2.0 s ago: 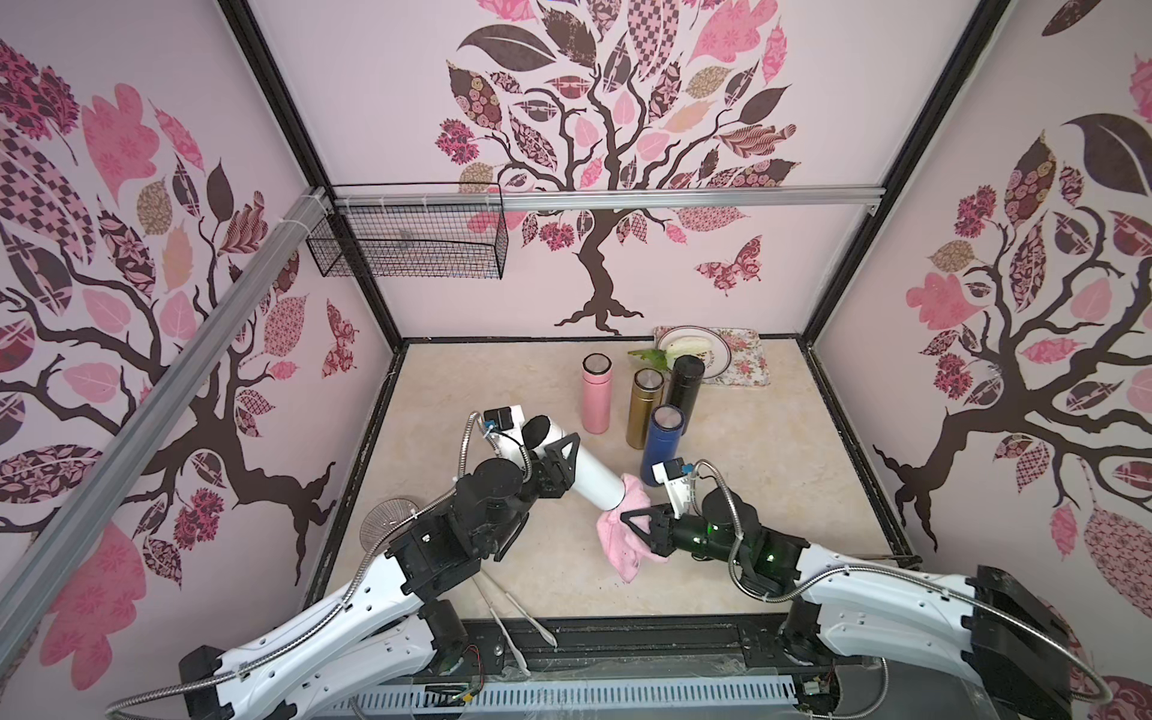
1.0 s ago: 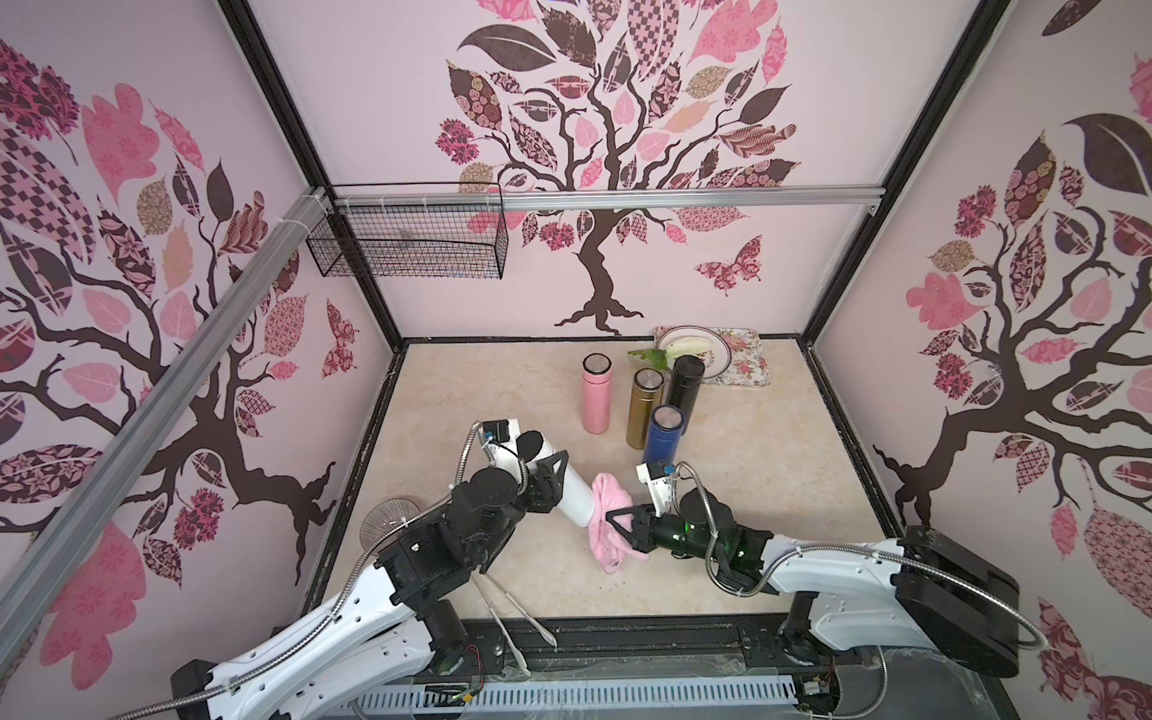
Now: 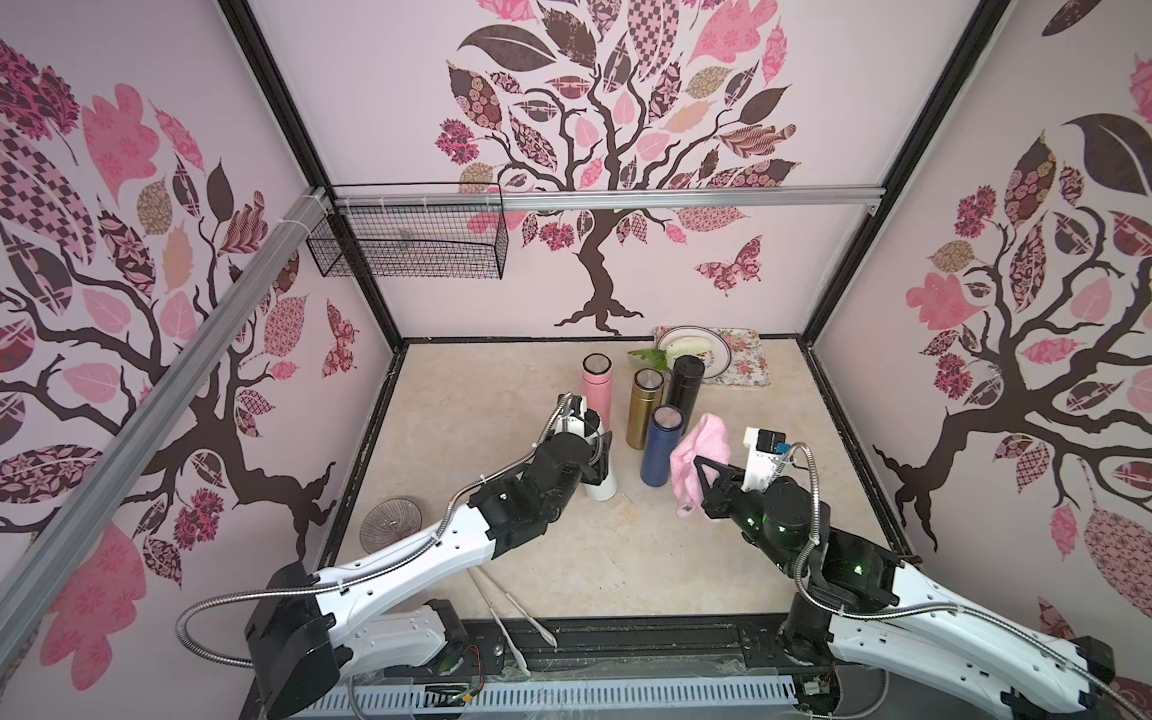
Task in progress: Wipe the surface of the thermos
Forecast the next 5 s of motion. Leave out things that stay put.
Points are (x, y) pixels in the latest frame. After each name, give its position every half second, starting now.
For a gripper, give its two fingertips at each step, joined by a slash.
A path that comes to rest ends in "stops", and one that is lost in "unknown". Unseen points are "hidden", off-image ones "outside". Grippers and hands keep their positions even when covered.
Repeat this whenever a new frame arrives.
white thermos: (596, 457) (594, 450) (609, 442) stops
pink thermos: (596, 392) (596, 392) (596, 392) (596, 392) (596, 392) (596, 392) (596, 392) (596, 392) (596, 392) (595, 390) (567, 379)
pink cloth: (698, 461) (738, 450) (724, 458) (716, 462) (713, 463) (713, 454) (704, 450) (705, 449) (706, 446) (703, 446) (670, 459)
left gripper: (610, 434)/(581, 432) (610, 425)/(581, 423) (625, 416)/(595, 415) (629, 416)/(597, 414) (643, 424)/(580, 411) (629, 373)/(575, 364) (622, 364)/(573, 357) (621, 365)/(574, 358) (620, 367)/(577, 361) (615, 366)/(579, 361) (584, 357)/(552, 352)
right gripper: (695, 463)/(698, 457) (733, 452)/(738, 448) (717, 462)/(723, 458) (710, 464)/(716, 460) (706, 464)/(712, 461) (708, 456)/(714, 452) (699, 451)/(705, 447) (699, 447)/(705, 444) (700, 444)/(706, 440) (698, 443)/(703, 439) (665, 458)/(670, 453)

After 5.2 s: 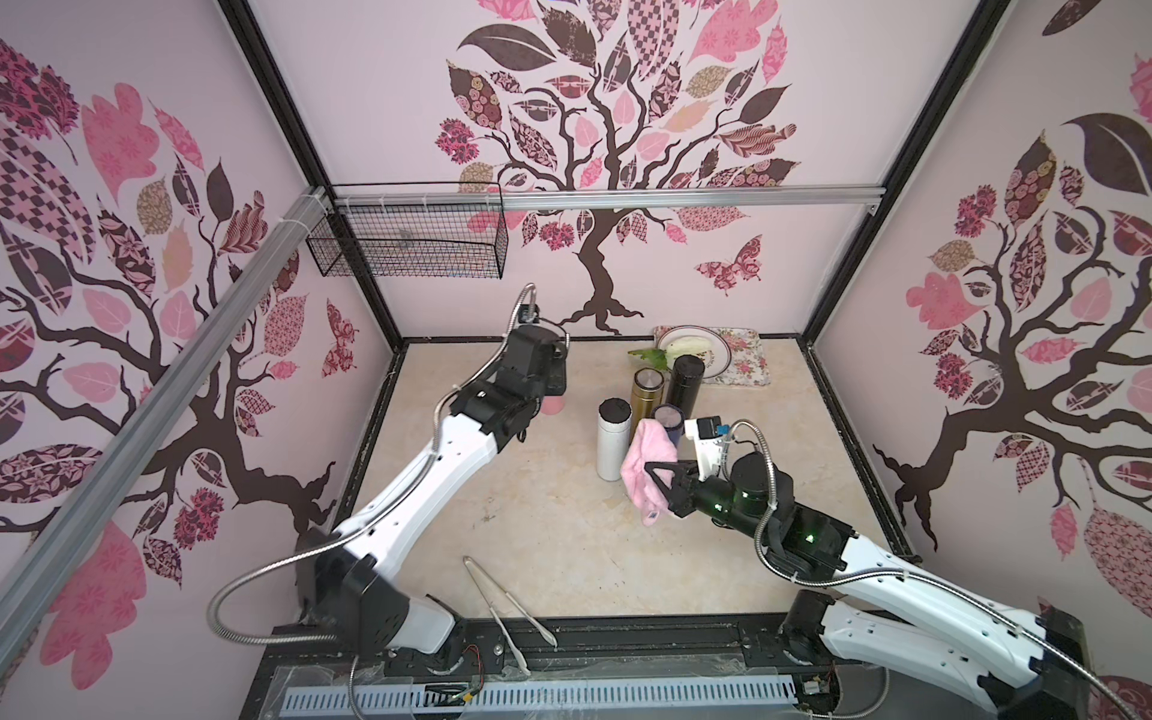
pink thermos: (549, 373) (546, 424) (545, 465) (550, 467) (556, 470) (583, 495) (589, 516) (589, 517) (589, 517) (569, 477) (560, 477)
pink cloth: (648, 468) (596, 488) (556, 504) (563, 501) (571, 499) (598, 460) (619, 499) (627, 511) (601, 470) (594, 517) (571, 493)
left gripper: (565, 351)/(533, 347) (562, 401)/(529, 400) (561, 441)/(527, 443) (565, 441)/(531, 444) (569, 441)/(536, 445) (588, 476)/(556, 470) (592, 500)/(560, 490) (594, 499)/(560, 490) (594, 499)/(562, 490) (572, 448)/(542, 452) (563, 445)/(533, 452)
right gripper: (644, 468)/(648, 463) (589, 481)/(593, 476) (546, 492)/(550, 486) (550, 494)/(554, 489) (554, 497)/(558, 491) (584, 459)/(588, 454) (606, 495)/(610, 490) (613, 508)/(616, 504) (587, 473)/(590, 468) (583, 520)/(587, 515) (560, 495)/(563, 490)

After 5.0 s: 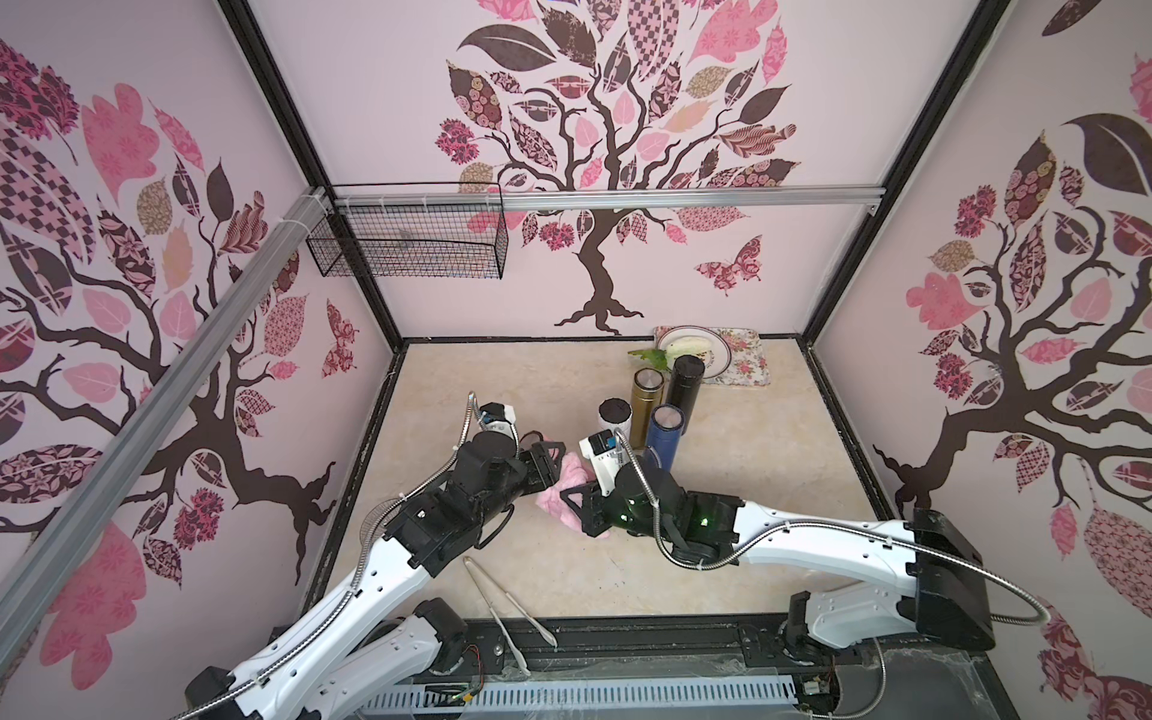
pink thermos: (560, 477) (593, 506) (627, 536) (623, 522) (601, 477) (589, 452) (589, 481) (591, 494) (589, 500) stops
pink cloth: (571, 493) (599, 496) (628, 500) (644, 528) (616, 522) (601, 481) (653, 482) (629, 462) (617, 470) (605, 473) (600, 474)
left gripper: (563, 445)/(533, 452) (598, 480)/(565, 476) (633, 516)/(596, 499) (632, 500)/(595, 485) (608, 448)/(574, 448) (599, 428)/(565, 434) (594, 464)/(560, 463) (603, 499)/(573, 479) (604, 512)/(575, 484) stops
right gripper: (560, 495)/(563, 490) (594, 496)/(598, 490) (628, 497)/(632, 491) (633, 524)/(636, 519) (599, 526)/(603, 520) (585, 491)/(590, 488) (648, 488)/(653, 484) (616, 462)/(620, 457) (602, 468)/(606, 462) (596, 472)/(599, 467) (590, 475)/(593, 470)

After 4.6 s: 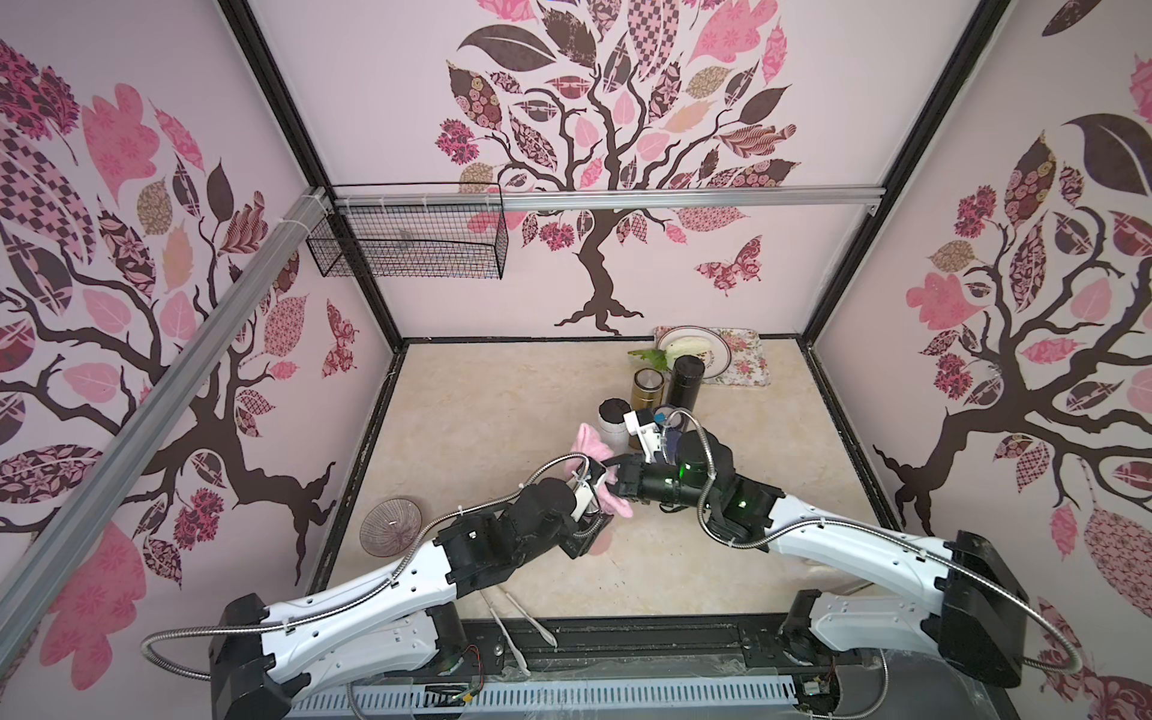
pink thermos: (589, 508) (592, 508) (567, 495) (585, 479) (601, 470) (603, 495) (606, 504) (607, 491) (609, 478) (608, 465) (600, 462)
pink cloth: (601, 468) (599, 475) (628, 542) (625, 549) (643, 522) (644, 515) (647, 512) (653, 515) (659, 518) (665, 511) (656, 495)
left gripper: (608, 517)/(576, 488) (607, 515)/(576, 486) (583, 484)/(553, 477) (587, 461)/(554, 464) (598, 450)/(565, 454) (602, 470)/(569, 469) (605, 478)/(571, 475) (606, 468)/(571, 466) (606, 458)/(571, 457) (603, 448)/(568, 449) (594, 446)/(560, 447)
right gripper: (594, 468)/(598, 463) (589, 477)/(592, 472) (619, 540)/(623, 535) (619, 544)/(623, 540) (639, 520)/(643, 517) (638, 519)/(643, 515) (640, 518)/(645, 515) (646, 518)/(652, 515) (653, 518)/(658, 515) (658, 510)/(664, 506) (646, 496)/(651, 492)

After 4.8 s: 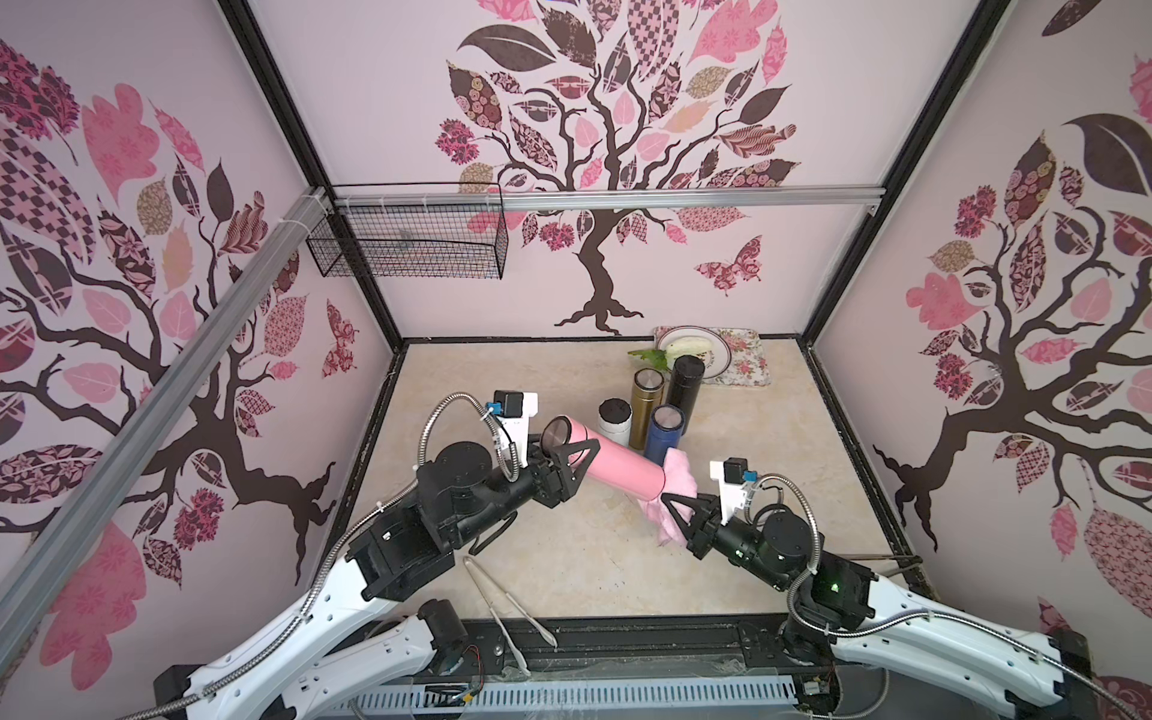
pink thermos: (605, 459) (592, 466) (580, 473) (559, 460) (538, 409) (560, 411) stops
pink cloth: (670, 497) (635, 491) (601, 486) (622, 499) (669, 527) (684, 519) (695, 511) (705, 504) stops
left gripper: (598, 443)/(563, 445) (588, 450)/(555, 451) (578, 457)/(547, 457) (561, 438)/(530, 440) (551, 389)/(520, 385) (575, 385)/(543, 382) (577, 376)/(537, 373) (579, 367)/(532, 364) (551, 381)/(501, 376) (516, 404)/(451, 416) (506, 410)/(440, 427)
right gripper: (661, 497)/(666, 493) (624, 495)/(628, 490) (587, 493)/(590, 488) (613, 506)/(617, 503) (662, 534)/(667, 530) (677, 522)/(682, 519) (687, 515)/(693, 510) (696, 507)/(704, 502) (691, 506)/(700, 496) (689, 503)/(698, 482) (694, 494)/(703, 467)

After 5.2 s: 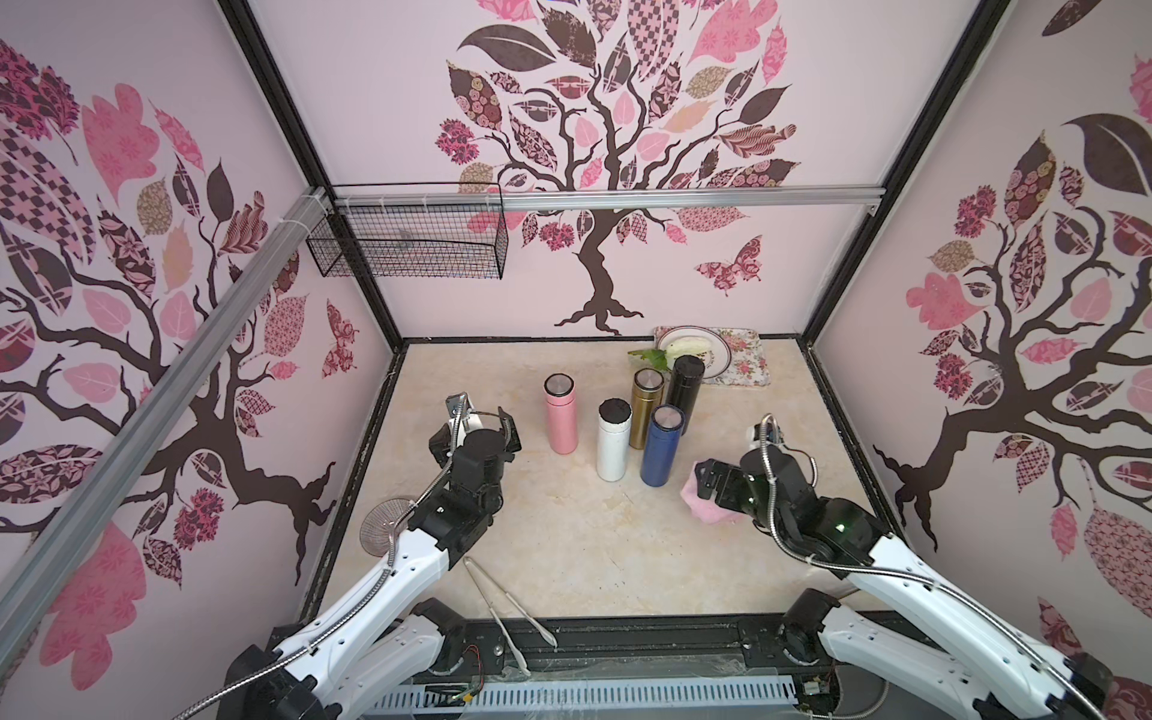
pink cloth: (711, 495) (704, 495) (698, 493) (700, 494) (710, 503) (716, 504) (711, 506) (716, 521) stops
left gripper: (504, 410)/(439, 428) (510, 415)/(443, 433) (558, 442)/(501, 447) (641, 486)/(602, 471) (681, 503)/(642, 485) (727, 515)/(693, 490) (711, 509)/(698, 497) (724, 494)/(694, 473) (604, 449)/(555, 444) (478, 423)/(409, 451) (483, 444)/(416, 456)
right gripper: (697, 490)/(706, 461) (694, 497)/(703, 470) (693, 499)/(699, 472) (700, 491)/(697, 462) (714, 484)/(700, 451) (718, 473)/(702, 441) (724, 472)/(707, 437) (734, 464)/(725, 427) (723, 468)/(727, 438) (750, 464)/(761, 440) (754, 469)/(761, 441)

